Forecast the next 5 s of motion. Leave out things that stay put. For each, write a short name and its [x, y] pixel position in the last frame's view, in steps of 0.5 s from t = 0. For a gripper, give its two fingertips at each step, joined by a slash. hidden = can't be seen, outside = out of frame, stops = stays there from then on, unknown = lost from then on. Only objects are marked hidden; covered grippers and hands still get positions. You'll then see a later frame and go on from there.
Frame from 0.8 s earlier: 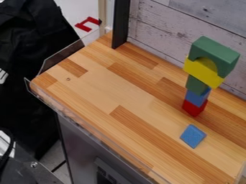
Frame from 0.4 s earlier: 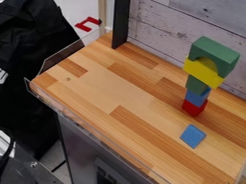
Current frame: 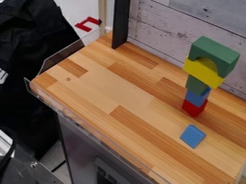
black robot gripper: outside outside [204, 12]/[245, 31] [220, 24]/[245, 45] [234, 20]/[245, 42] [204, 17]/[220, 36] [147, 20]/[177, 36] [94, 26]/[134, 41] [86, 40]/[121, 56] [103, 67]/[138, 85] [116, 91]/[153, 109]

